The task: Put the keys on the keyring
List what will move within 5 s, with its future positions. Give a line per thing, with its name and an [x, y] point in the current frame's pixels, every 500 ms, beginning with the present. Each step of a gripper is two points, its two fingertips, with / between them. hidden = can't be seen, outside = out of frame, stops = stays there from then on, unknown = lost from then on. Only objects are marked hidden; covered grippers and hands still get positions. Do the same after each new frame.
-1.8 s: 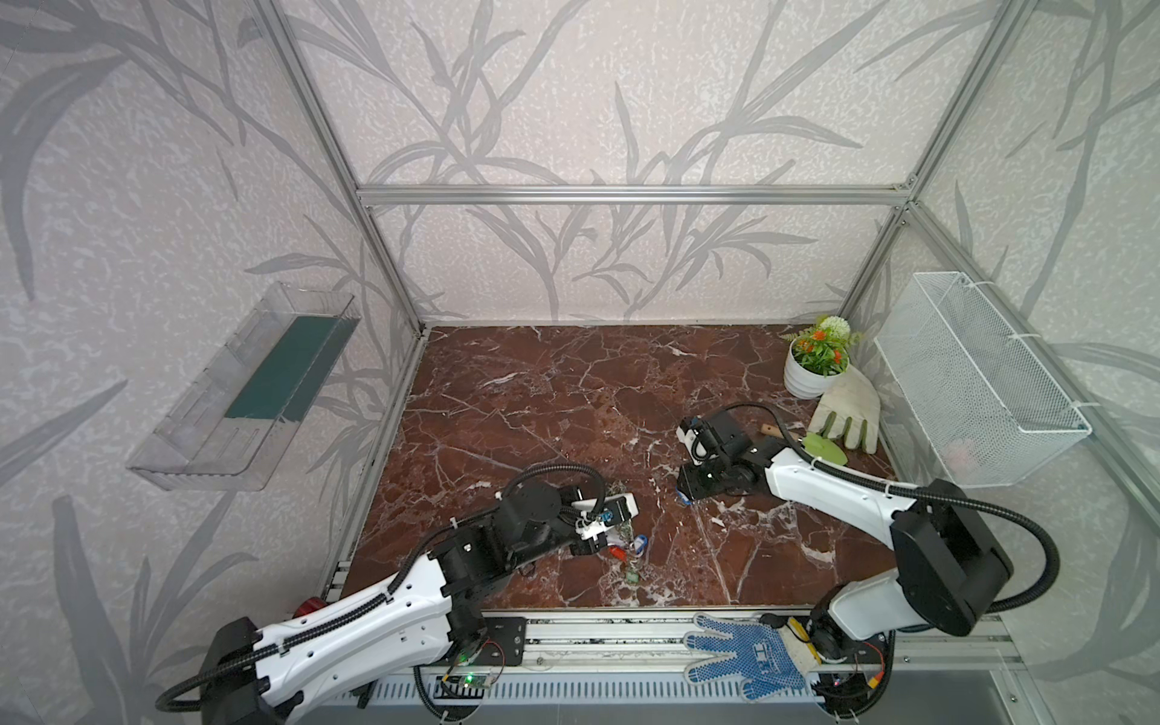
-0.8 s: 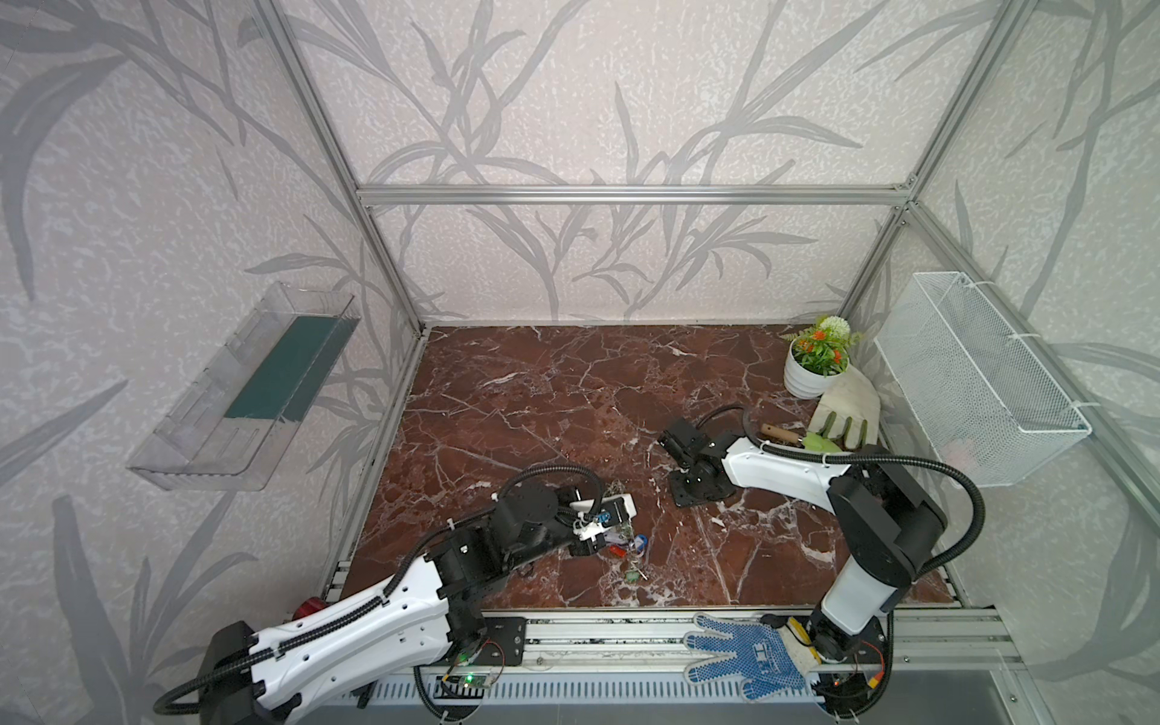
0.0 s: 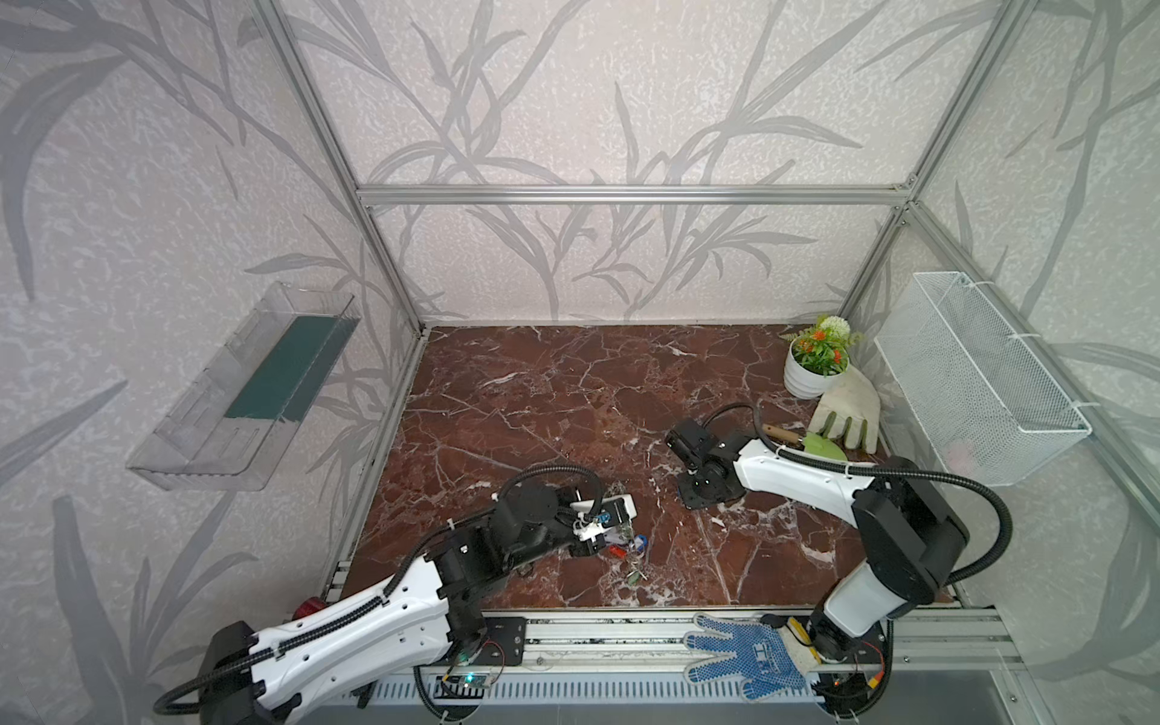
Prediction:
key with blue tag: hidden hidden hidden [683, 500] [681, 502] [683, 505] [688, 506] [693, 503] [703, 504] stops
robot's right gripper: [696, 496]/[702, 494] [681, 492]/[697, 489] [675, 500]/[690, 497] [678, 504]/[689, 502] [678, 501]/[687, 500] [677, 502]/[681, 501] [680, 501]/[680, 501] [682, 476]/[683, 476] [695, 491]/[697, 490] [691, 469]/[704, 466] [692, 486]/[704, 482]

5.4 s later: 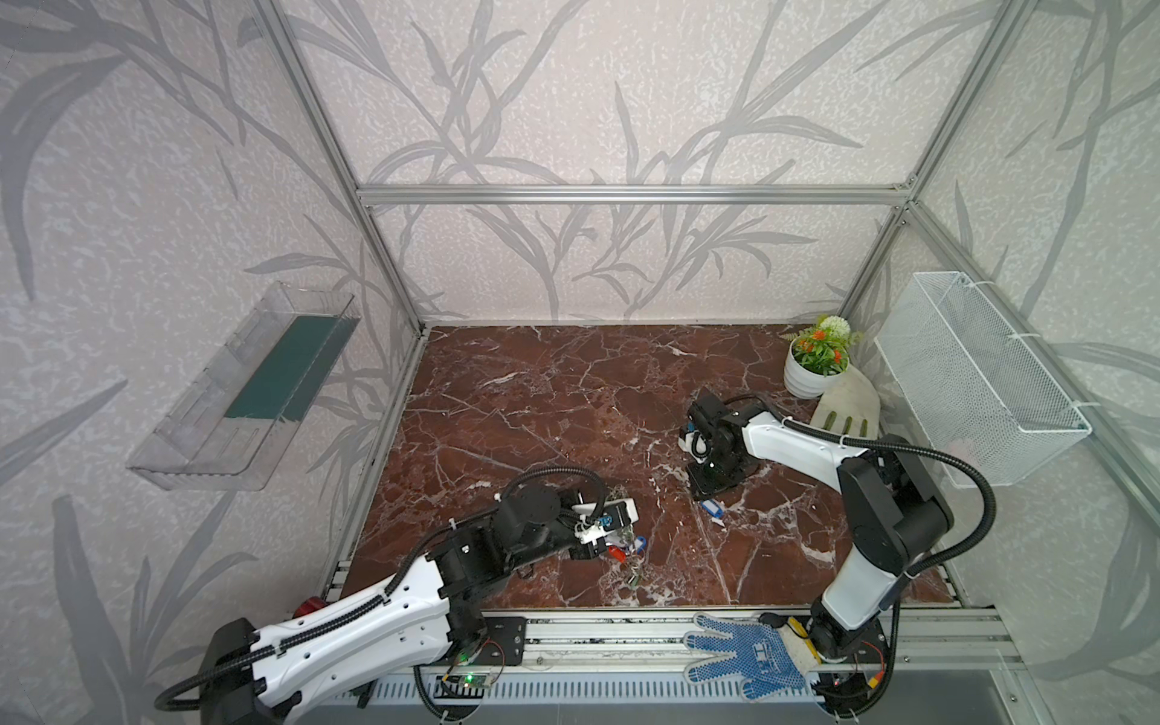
robot's right gripper: [695, 498]/[706, 495] [697, 498]/[703, 495] [697, 496]/[698, 495] [689, 494]/[700, 491] [687, 494]/[696, 491] [691, 496]/[694, 495] [689, 484]/[690, 484] [694, 478]/[695, 478] [693, 479]/[705, 477] [686, 448]/[702, 447] [687, 483]/[700, 483]

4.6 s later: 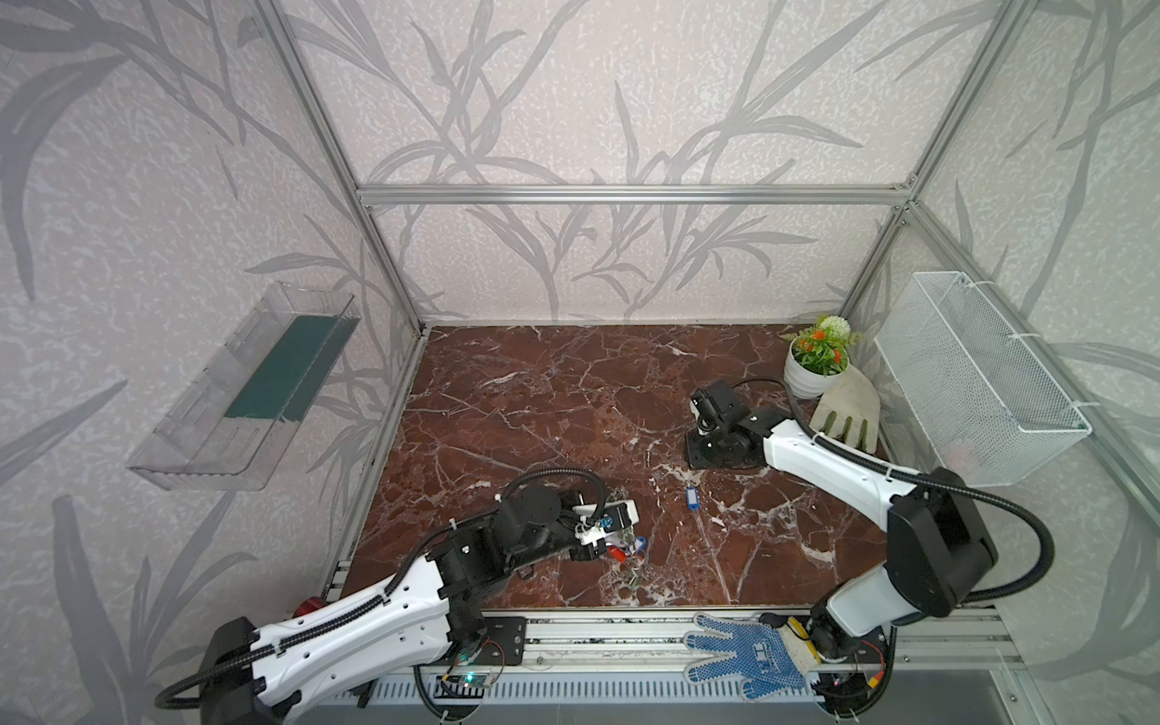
robot's right gripper: [685, 458]/[701, 457] [686, 485]/[698, 485] [684, 486]/[691, 486] [684, 485]/[685, 485] [694, 505]/[696, 505] [690, 514]/[693, 513] [709, 505]/[711, 505] [700, 488]/[714, 487] [682, 489]/[699, 486] stops

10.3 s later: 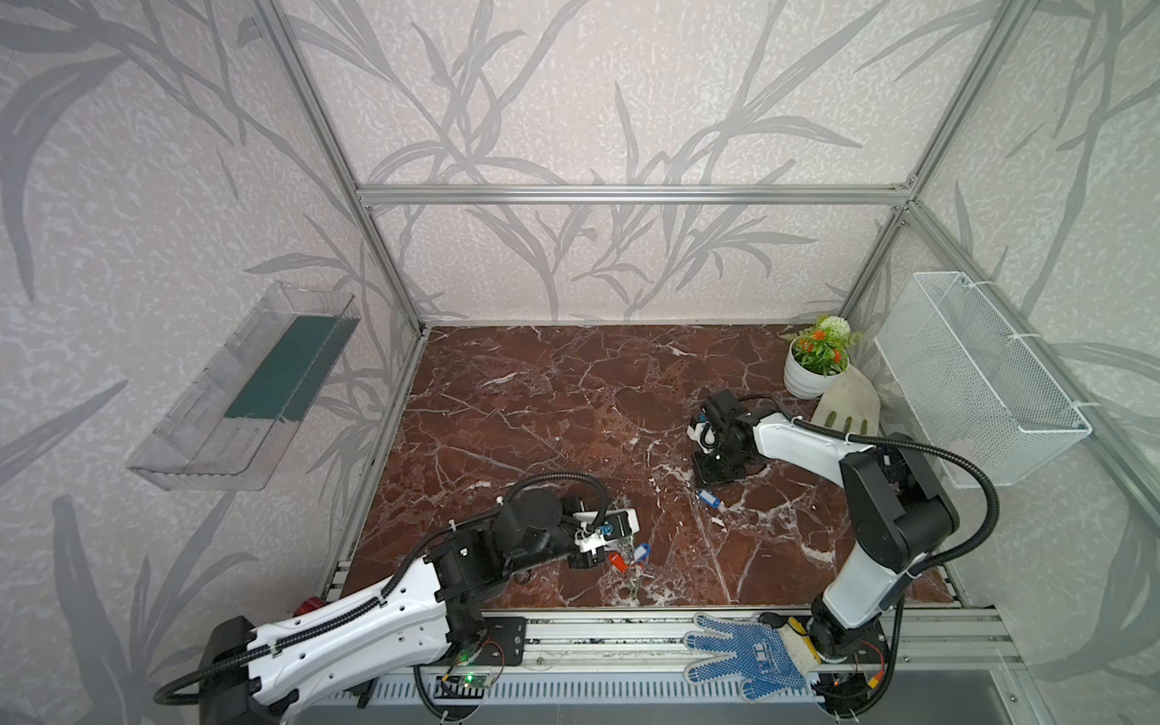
keyring with tagged keys: [629, 555] [629, 554] [636, 546] [650, 529] [657, 517] stops
key with blue tag: [707, 497] [700, 488] [687, 460] [682, 436] [685, 443] [681, 453] [681, 461] [680, 468] stops
robot's left gripper: [627, 517]/[627, 517] [627, 517]/[627, 517] [633, 510]/[633, 510] [651, 492]/[651, 492] [656, 478]/[656, 478] stops
robot's right gripper: [696, 485]/[701, 485] [697, 483]/[698, 483] [690, 440]/[690, 440] [683, 418]/[684, 418] [690, 438]/[690, 437] [683, 450]/[683, 449] [673, 461]/[673, 461] stops

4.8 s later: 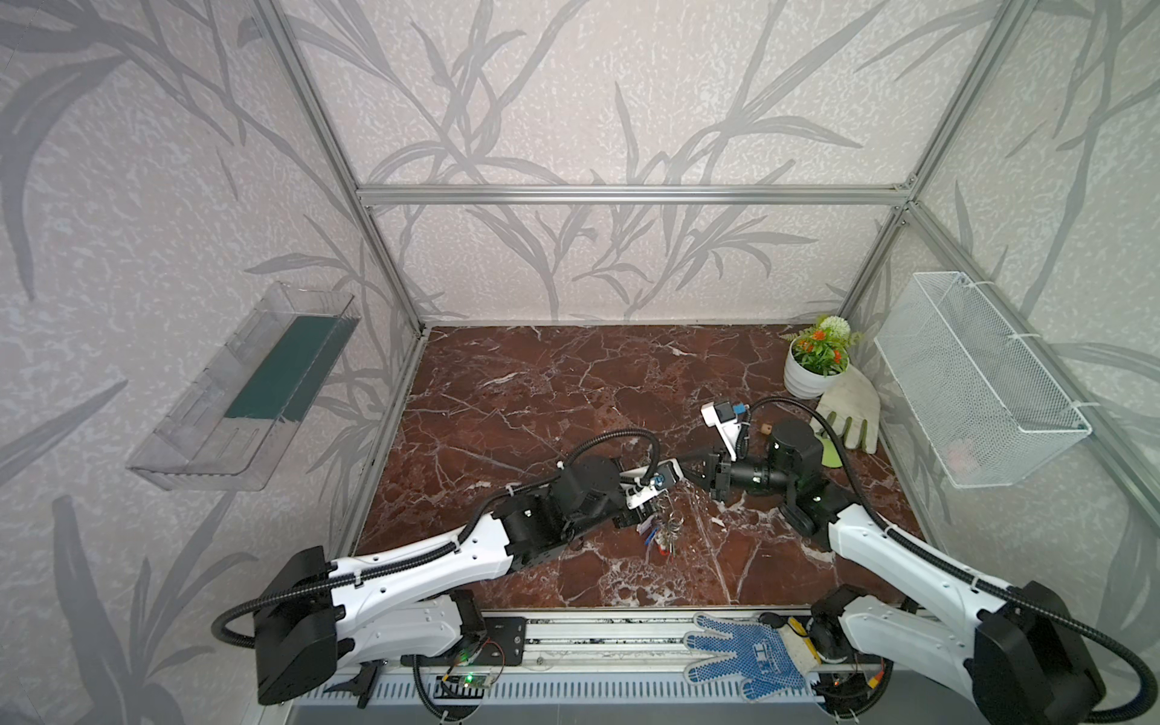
keyring with tagged keys: [663, 517] [662, 520] [662, 522] [660, 522] [659, 515] [671, 494] [656, 487] [648, 473] [662, 462] [666, 457] [667, 454]
key with blue tag: [676, 471] [676, 477] [680, 477] [676, 477] [669, 474] [663, 462] [639, 464] [634, 458] [652, 445] [667, 437] [680, 430]
robot's left gripper: [658, 472]/[658, 472] [659, 474]/[659, 474] [660, 472]/[660, 472] [659, 474]/[659, 474] [657, 471]/[657, 471] [659, 453]/[659, 453] [643, 446]/[643, 446] [636, 431]/[636, 431] [656, 424]/[656, 424] [665, 413]/[665, 413] [675, 418]/[675, 418]
robot's right gripper: [667, 464]/[667, 463] [666, 468]/[666, 468] [675, 463]/[675, 462] [670, 466]/[670, 466] [665, 465]/[666, 464] [664, 465]/[666, 462] [690, 432]/[697, 427] [692, 421]/[700, 410] [690, 428]/[697, 418] [683, 431]/[690, 420] [676, 436]/[679, 428]

